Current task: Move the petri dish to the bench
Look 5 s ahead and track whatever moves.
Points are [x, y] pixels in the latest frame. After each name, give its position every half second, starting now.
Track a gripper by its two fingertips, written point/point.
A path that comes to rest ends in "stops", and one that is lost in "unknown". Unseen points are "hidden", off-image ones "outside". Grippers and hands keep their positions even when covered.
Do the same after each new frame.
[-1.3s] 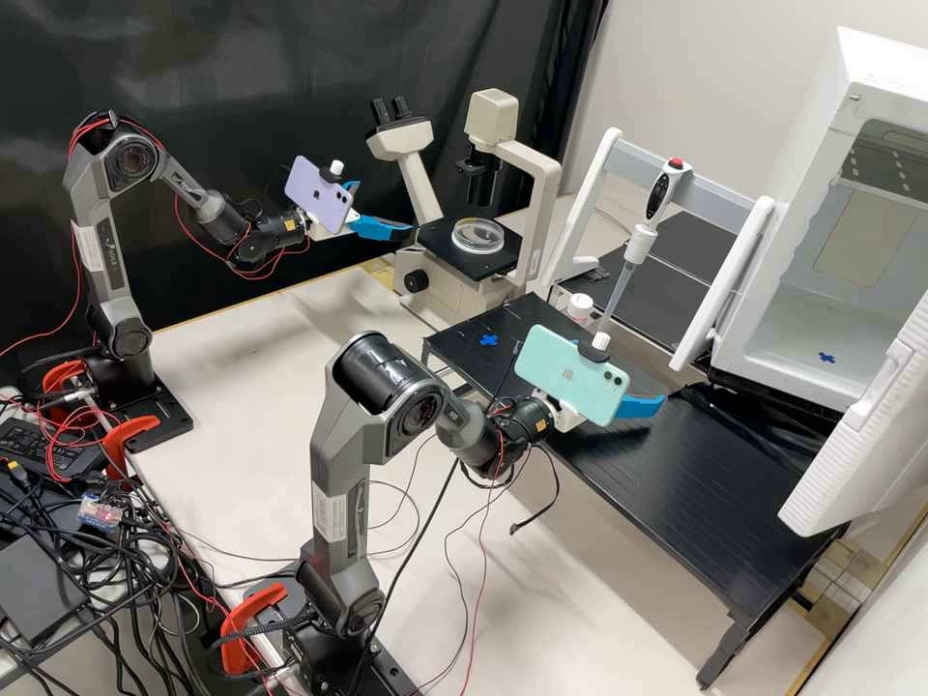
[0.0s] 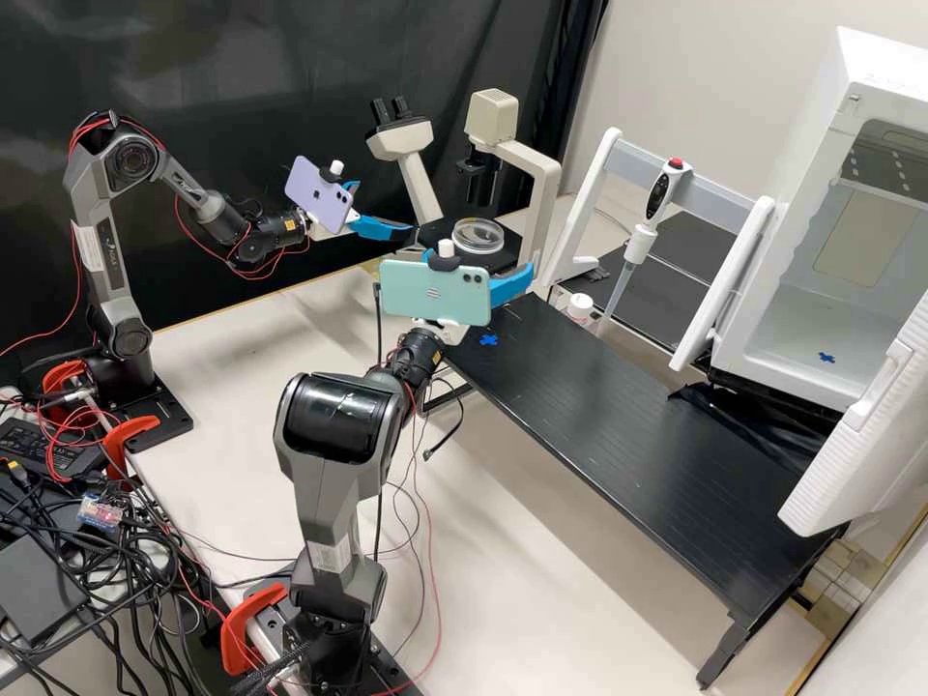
robot's right gripper: [528, 265]/[441, 250] [488, 223]/[406, 221] [495, 218]/[417, 210] [522, 230]/[448, 216] [516, 241]/[455, 229] [511, 252]/[465, 243] [507, 258]/[462, 248] [505, 263]/[460, 252] [506, 264]/[460, 252] [495, 258]/[445, 247] [528, 313]/[476, 298]

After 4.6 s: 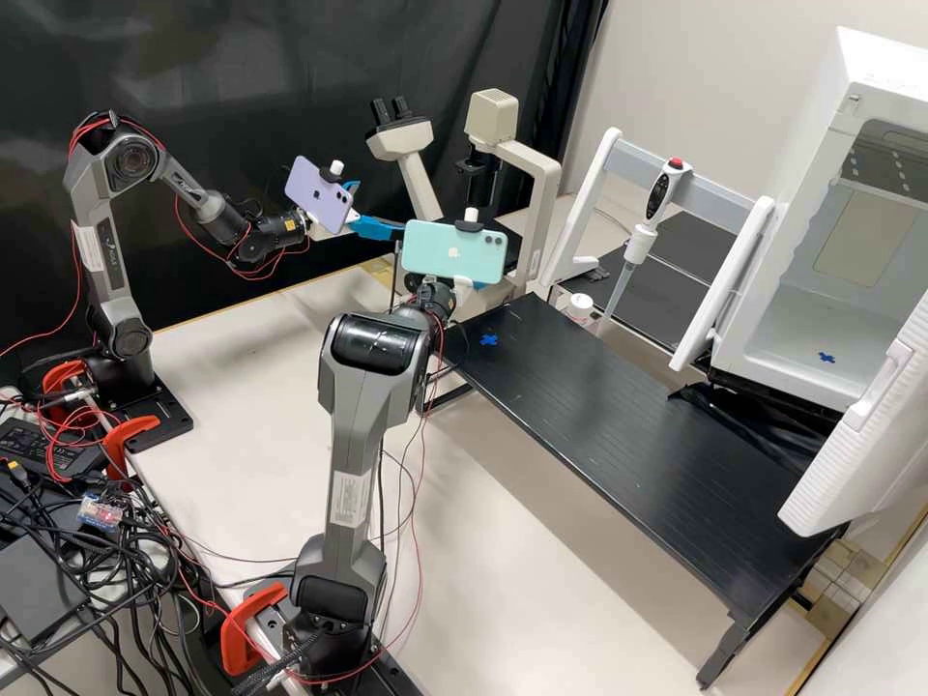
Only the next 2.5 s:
robot's right gripper: [500, 261]/[449, 249] [533, 324]/[482, 308] [535, 340]/[482, 324] [523, 336]/[469, 321] [537, 344]/[454, 321] [537, 342]/[453, 321]

